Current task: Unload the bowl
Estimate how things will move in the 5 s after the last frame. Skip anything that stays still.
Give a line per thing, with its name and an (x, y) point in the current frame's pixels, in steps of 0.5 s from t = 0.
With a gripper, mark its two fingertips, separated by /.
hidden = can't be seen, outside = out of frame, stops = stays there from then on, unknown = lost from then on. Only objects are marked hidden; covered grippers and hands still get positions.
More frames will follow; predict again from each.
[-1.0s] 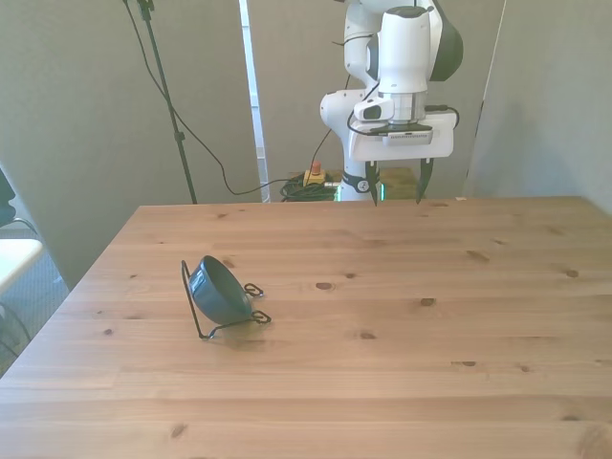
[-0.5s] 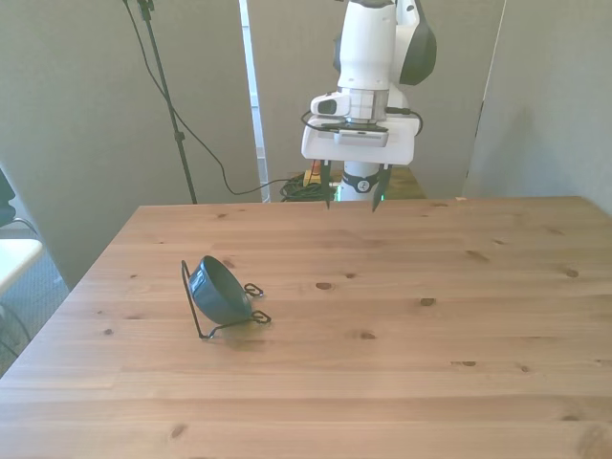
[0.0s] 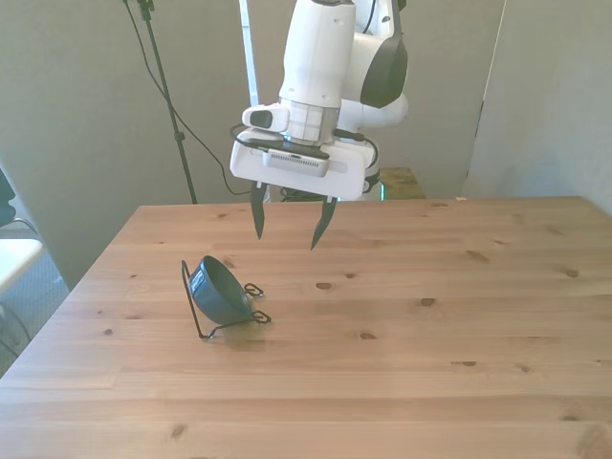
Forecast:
blue bowl: (221, 291) (221, 291) (221, 291) (221, 291) (221, 291) (221, 291) (222, 290) (224, 290) (227, 293) (235, 300) (242, 307)
gripper: (265, 235)/(312, 245) (230, 252)/(279, 270) (232, 254)/(279, 274) (199, 247)/(244, 270) (191, 258)/(236, 282) (191, 262)/(236, 286) (200, 268)/(234, 285) (206, 265)/(221, 273) (212, 261)/(213, 261) (216, 261)/(216, 261) (223, 266)/(223, 266)

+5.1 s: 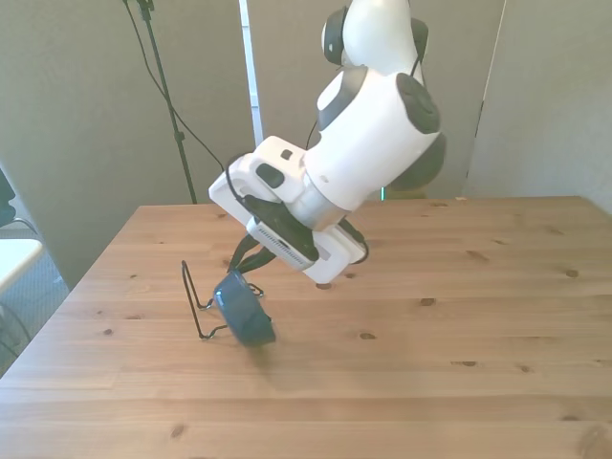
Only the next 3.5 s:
blue bowl: (244, 308) (296, 317) (369, 323) (404, 311) (385, 324) (375, 342) (356, 347) (357, 348)
gripper: (234, 270)/(234, 270) (275, 277)/(275, 277) (346, 288)/(346, 288) (357, 283)/(357, 283) (339, 303)/(339, 303) (329, 333)/(329, 333) (313, 345)/(313, 345) (308, 341)/(324, 339)

